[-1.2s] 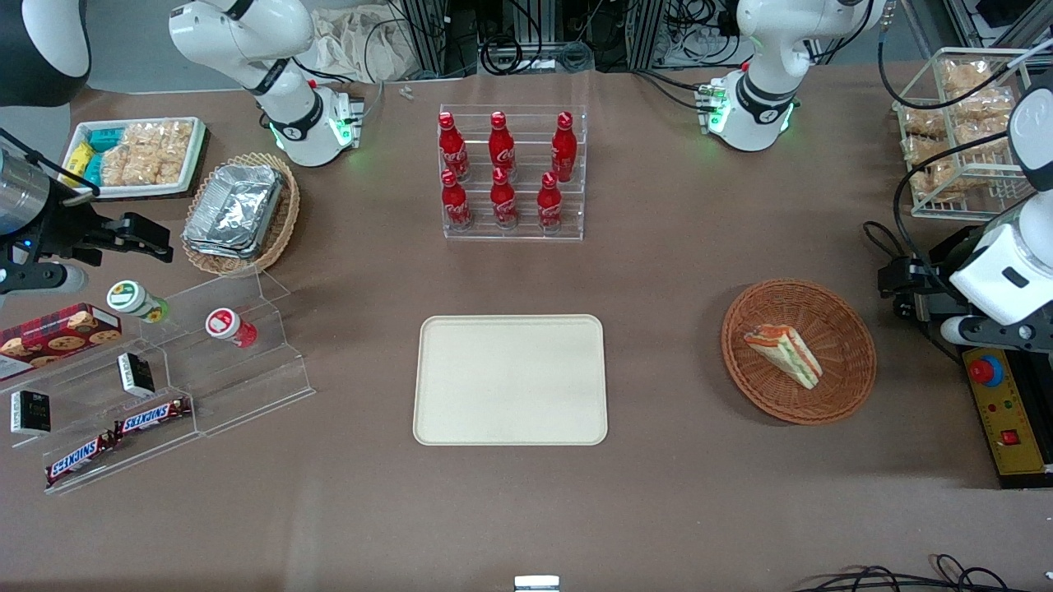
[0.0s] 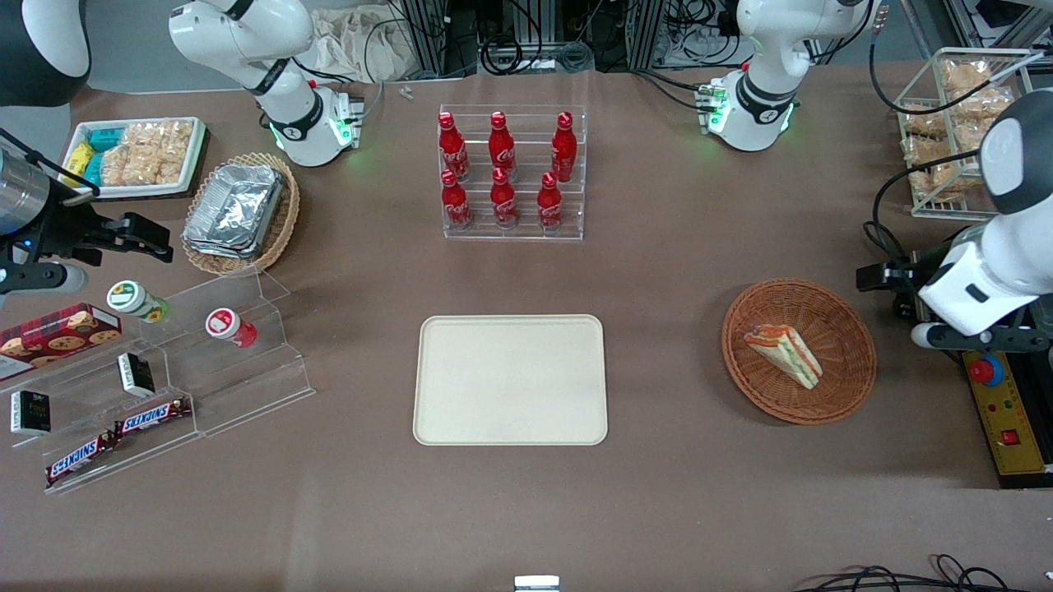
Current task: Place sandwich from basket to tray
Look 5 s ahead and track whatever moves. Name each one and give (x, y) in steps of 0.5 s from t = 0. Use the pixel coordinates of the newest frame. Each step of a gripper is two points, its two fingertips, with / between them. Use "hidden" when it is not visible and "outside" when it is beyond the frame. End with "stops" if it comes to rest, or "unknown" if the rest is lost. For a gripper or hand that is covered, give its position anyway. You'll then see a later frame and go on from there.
wrapped triangular sandwich: (785, 354) (785, 354) (785, 354) (785, 354) (785, 352) (797, 339) (807, 316) (742, 325) (624, 353) (594, 366) (579, 373)
gripper: (861, 293)/(924, 295) (812, 334)/(861, 316) (794, 374)/(822, 341) (781, 370)/(807, 338) (779, 371)/(800, 343) (798, 349)/(806, 339) (828, 316)/(836, 309) (731, 322)/(740, 319) (599, 342)/(607, 342) (577, 364)/(584, 364) (573, 372)/(585, 372)

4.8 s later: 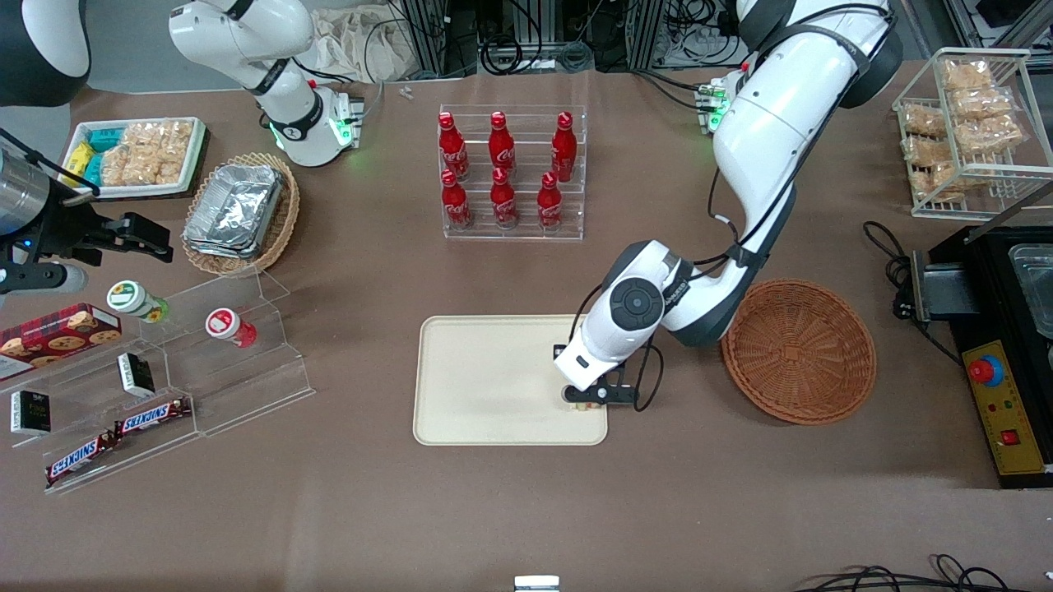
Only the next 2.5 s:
gripper: (575, 370)/(583, 370) (566, 375)/(595, 374) (608, 366)/(657, 360) (724, 331)/(782, 330) (830, 293)/(895, 287) (868, 286)/(935, 278)

